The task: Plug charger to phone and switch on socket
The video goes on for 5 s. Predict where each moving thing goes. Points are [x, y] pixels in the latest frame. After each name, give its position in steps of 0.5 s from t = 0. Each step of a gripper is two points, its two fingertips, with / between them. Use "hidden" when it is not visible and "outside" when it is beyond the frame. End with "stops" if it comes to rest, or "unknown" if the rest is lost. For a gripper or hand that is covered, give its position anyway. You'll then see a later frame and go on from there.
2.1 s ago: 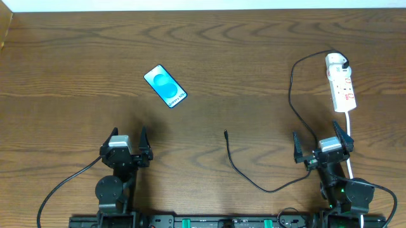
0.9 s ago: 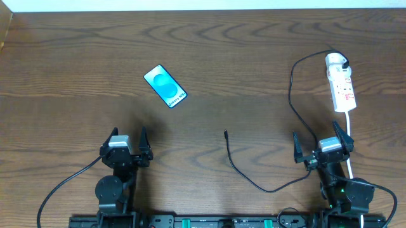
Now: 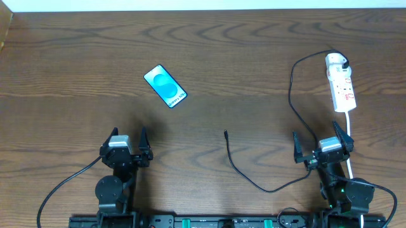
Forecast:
robot's left gripper: [119, 129]/[144, 128] [119, 129]/[144, 128] [118, 129]/[144, 128] [117, 129]/[142, 128] [117, 130]/[142, 128] [109, 121]/[135, 118] [107, 105]/[133, 102] [105, 93]/[132, 90] [104, 82]/[131, 79] [105, 75]/[131, 70] [108, 78]/[133, 72]

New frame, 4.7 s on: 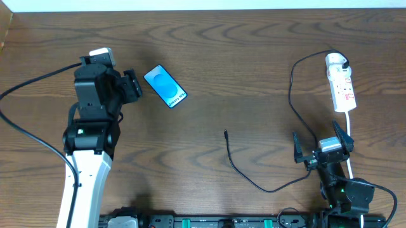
robot's left gripper: [107, 77]/[132, 71] [108, 79]/[133, 73] [106, 71]/[131, 64] [118, 67]/[142, 60] [126, 65]/[150, 57] [132, 67]/[155, 58] [135, 73]/[156, 64] [136, 72]/[157, 63] [144, 76]/[164, 66] [147, 80]/[165, 69] [148, 79]/[166, 67]

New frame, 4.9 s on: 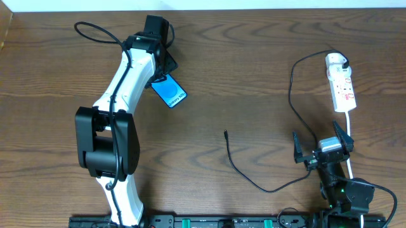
robot's left gripper: [148, 79]/[166, 67] [150, 84]/[167, 72] [147, 85]/[170, 70] [148, 85]/[170, 70] [148, 85]/[170, 70] [148, 89]/[171, 74] [149, 88]/[171, 73] [149, 89]/[171, 73] [149, 92]/[171, 77] [149, 95]/[171, 80] [152, 92]/[174, 76]

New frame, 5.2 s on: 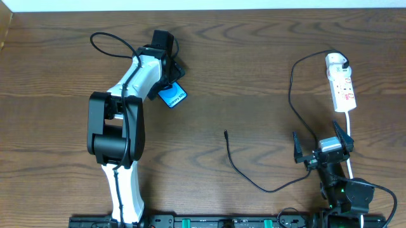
blue-screen smartphone: [166, 86] [166, 86] [166, 86] [166, 86] [166, 86] [165, 87] [164, 87] [164, 89] [166, 95] [166, 99] [166, 101]
robot's left gripper: [153, 92]/[174, 77] [153, 93]/[174, 77] [153, 95]/[174, 79] [153, 95]/[174, 79] [153, 96]/[174, 80] [153, 95]/[173, 79] [155, 94]/[171, 81] [155, 94]/[171, 81] [157, 102]/[173, 90] [155, 108]/[176, 92] [156, 109]/[177, 92]

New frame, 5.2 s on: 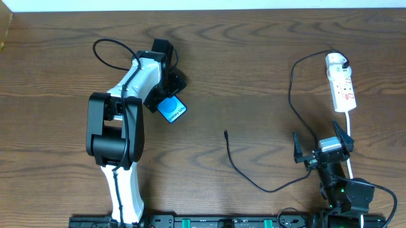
blue-screen smartphone: [166, 101] [166, 101] [166, 101] [166, 101] [166, 101] [166, 101] [166, 98] [169, 90] [186, 87] [193, 79] [194, 73]
robot's left gripper: [156, 109]/[177, 92] [155, 109]/[175, 92] [155, 109]/[174, 93] [157, 108]/[172, 94] [157, 107]/[172, 94] [157, 107]/[172, 94] [157, 105]/[172, 92] [156, 95]/[171, 80] [182, 93]/[193, 74] [191, 83]/[194, 60] [194, 81]/[194, 55]

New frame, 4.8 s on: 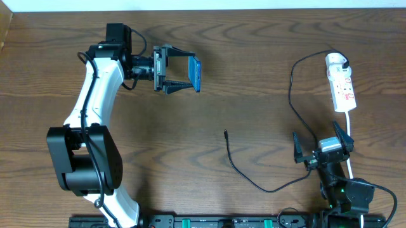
blue-screen smartphone: [194, 73] [194, 72] [195, 72] [195, 72] [195, 72] [195, 72] [195, 72] [187, 78] [178, 84] [170, 90] [168, 90]
robot's left gripper: [193, 81]/[194, 56] [194, 80]/[194, 55] [194, 80]/[194, 55] [194, 80]/[194, 55] [194, 81]/[194, 55] [194, 80]/[194, 55] [194, 81]/[194, 55] [194, 80]/[194, 55] [188, 83]/[192, 59] [165, 98]/[175, 79] [162, 99]/[172, 80]

